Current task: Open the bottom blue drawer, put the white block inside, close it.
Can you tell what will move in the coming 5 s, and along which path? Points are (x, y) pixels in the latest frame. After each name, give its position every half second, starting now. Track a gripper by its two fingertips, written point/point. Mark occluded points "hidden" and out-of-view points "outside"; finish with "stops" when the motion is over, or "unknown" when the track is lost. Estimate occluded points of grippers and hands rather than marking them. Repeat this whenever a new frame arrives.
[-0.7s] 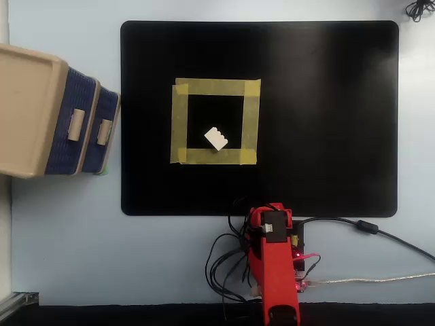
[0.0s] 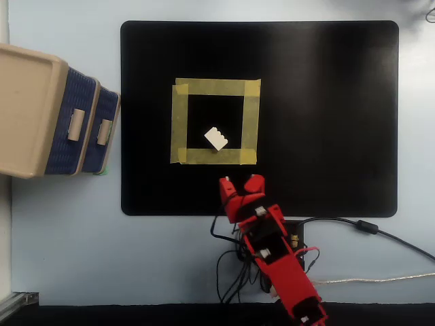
blue drawer with beige handle: (71, 126) (75, 127) (80, 128) (85, 129) (111, 135) (126, 139) stops
white block: (216, 139) (216, 139) (216, 139) (216, 139) (216, 139) (216, 139) (216, 139) (204, 138) (174, 137) (143, 136) (138, 129)
red robot gripper: (224, 179)/(256, 177) (187, 163)/(211, 163) (151, 147)/(166, 150) (115, 131)/(120, 137) (161, 136)/(166, 141) (192, 140)/(200, 142) (203, 143)/(214, 137) (197, 143)/(211, 135) (165, 140)/(182, 135) (133, 137)/(153, 136) (119, 134)/(145, 135)

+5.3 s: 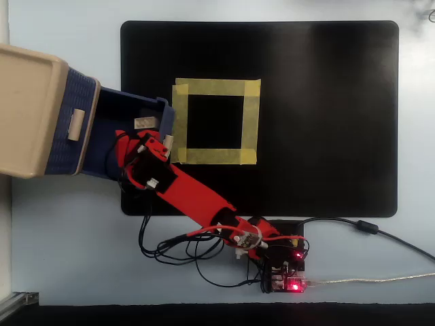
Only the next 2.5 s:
blue drawer with beige handle: (126, 139) (126, 139) (81, 128) (71, 126) stops
white block: (145, 123) (155, 115) hidden hidden hidden hidden
red robot gripper: (118, 132)/(148, 134) (171, 147)/(179, 145) (111, 117)/(118, 122) (122, 118)/(128, 121) (213, 147)/(221, 145) (265, 212)/(273, 211)

